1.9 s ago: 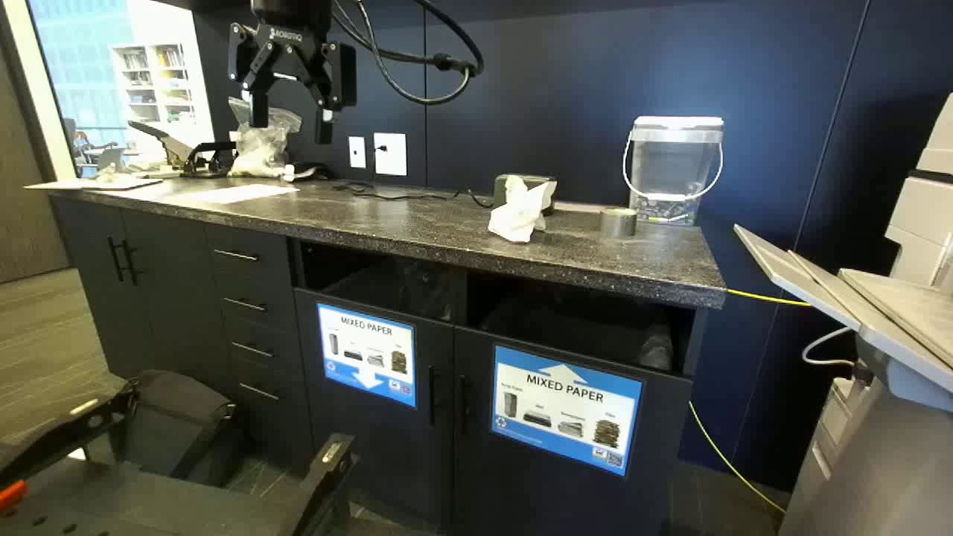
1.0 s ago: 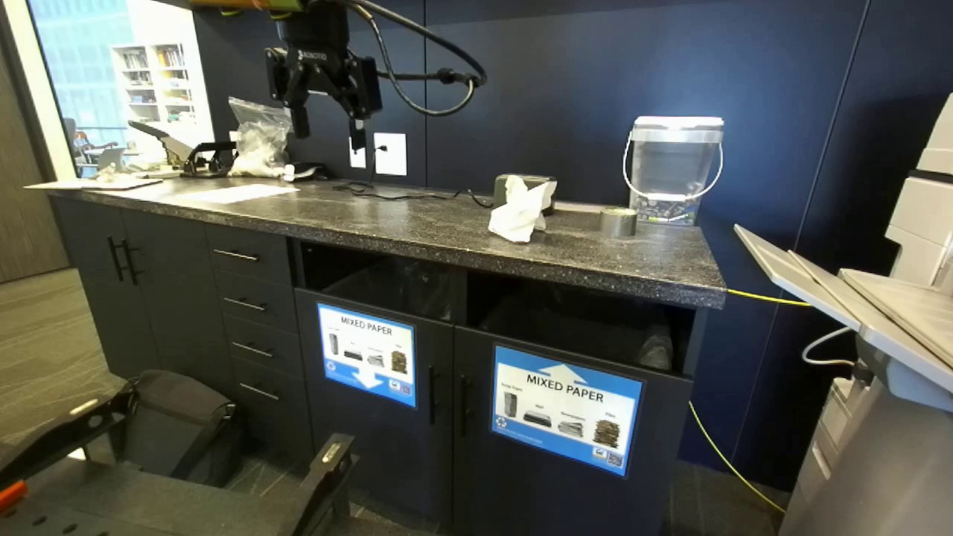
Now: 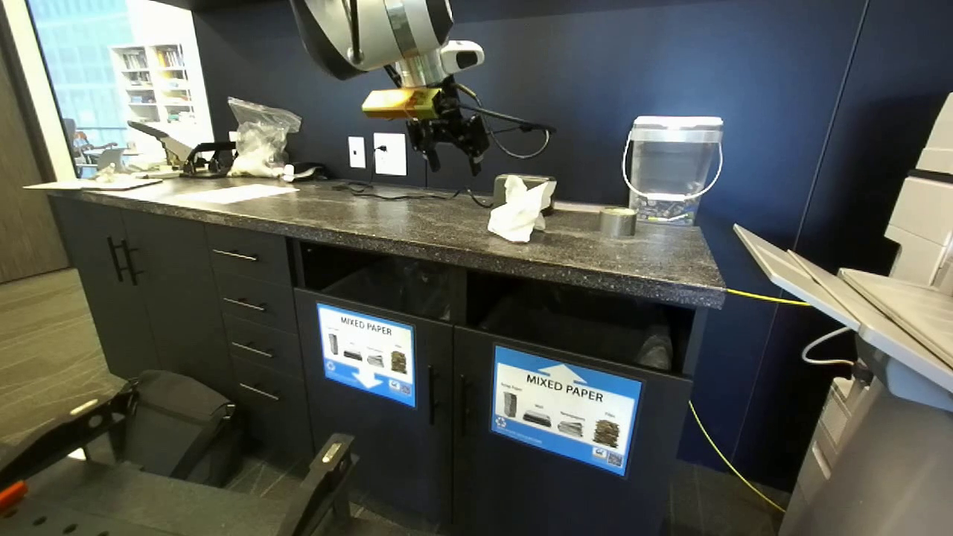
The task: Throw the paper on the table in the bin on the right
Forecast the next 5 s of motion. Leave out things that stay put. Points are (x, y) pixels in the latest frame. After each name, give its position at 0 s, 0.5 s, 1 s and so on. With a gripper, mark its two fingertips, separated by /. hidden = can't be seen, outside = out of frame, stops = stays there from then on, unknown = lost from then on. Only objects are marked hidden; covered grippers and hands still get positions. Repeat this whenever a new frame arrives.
crumpled white paper: (520, 210) (520, 210) (520, 210) (520, 211) (521, 215) (515, 221) (514, 223) (513, 224) (507, 225) (502, 228) (499, 230)
gripper: (477, 173)/(439, 171) (490, 159)/(451, 169) (518, 173)/(479, 189) (544, 197)/(505, 210) (539, 212)/(499, 220) (533, 226)/(493, 233) (532, 229)/(492, 235) (532, 229)/(494, 235) (522, 233)/(506, 236) (514, 242)/(506, 243) (511, 245)/(502, 246)

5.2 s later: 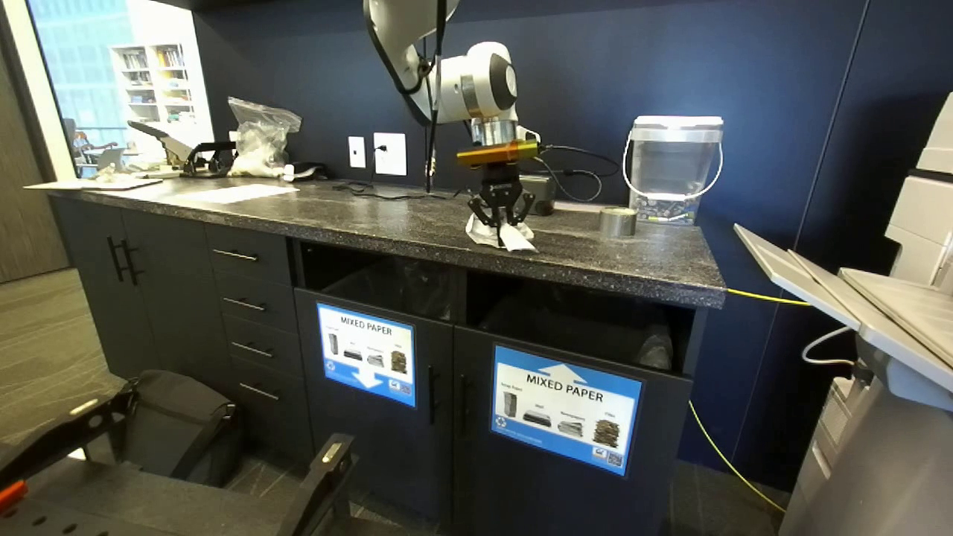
crumpled white paper: (499, 231) (495, 235) (485, 244) (471, 263) (448, 287) (415, 303) (420, 325) (446, 335) (479, 342) (497, 331) (508, 320)
gripper: (511, 245)/(502, 246) (506, 248)/(498, 248) (494, 256)/(485, 255) (483, 273)/(473, 273) (463, 298)/(451, 298) (432, 314)/(421, 313) (430, 326)/(419, 327) (453, 338)/(442, 339) (477, 356)/(467, 354) (493, 342)/(486, 339) (504, 327)/(497, 323)

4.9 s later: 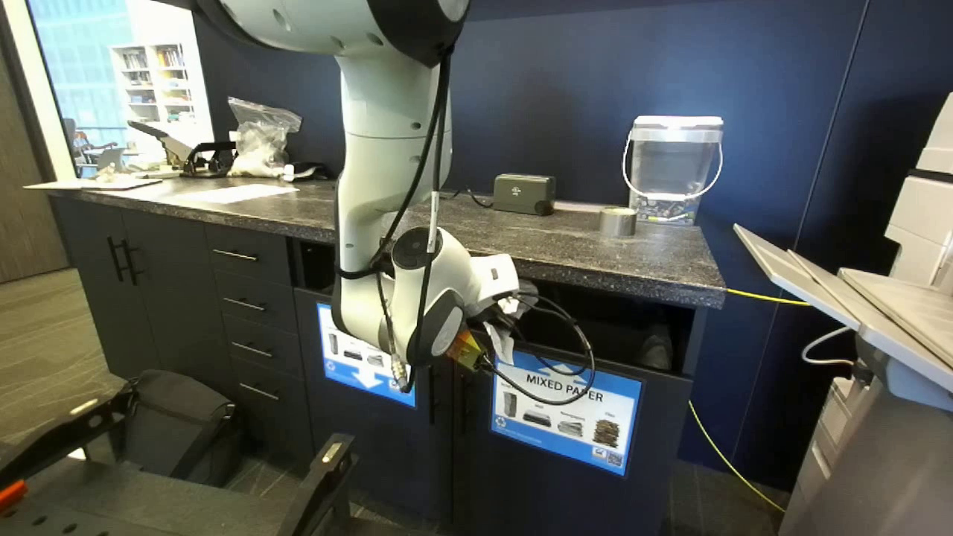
crumpled white paper: (506, 320) (516, 317) (520, 312) (522, 308) (524, 308) (530, 312) (536, 315) (542, 319) (537, 320) (532, 321) (527, 325)
gripper: (503, 326)/(497, 322) (512, 330)/(507, 325) (517, 313)/(512, 309) (520, 310)/(515, 306) (522, 314)/(517, 311) (522, 321)/(516, 318) (524, 327)/(513, 319) (529, 332)/(501, 313) (529, 338)/(495, 323) (527, 333)/(492, 321) (528, 328)/(492, 318)

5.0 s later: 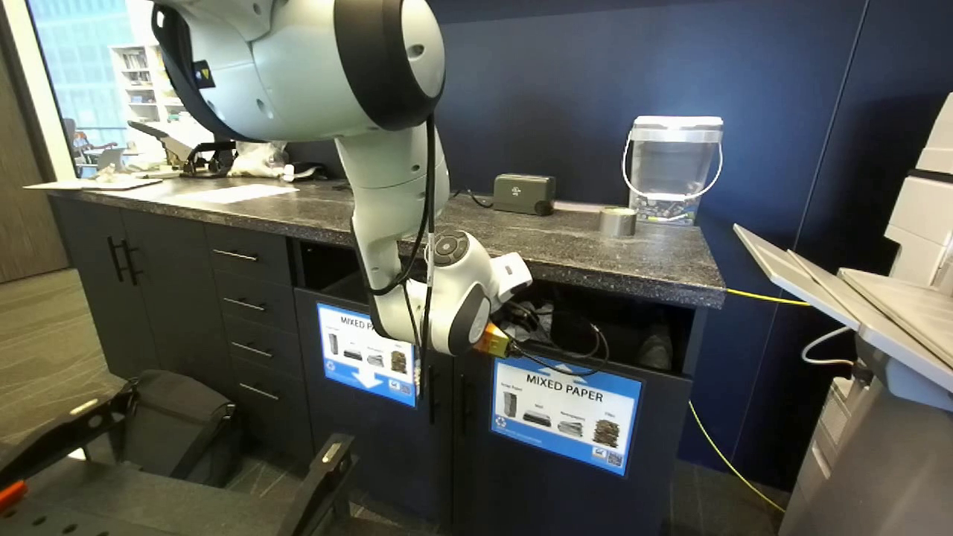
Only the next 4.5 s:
gripper: (528, 328)/(492, 318) (534, 320)/(497, 313) (543, 326)/(507, 321) (542, 332)/(503, 329) (537, 335)/(496, 332) (536, 309)/(494, 305) (533, 298)/(488, 295) (515, 255)/(466, 258) (484, 209)/(428, 215) (459, 177)/(389, 185)

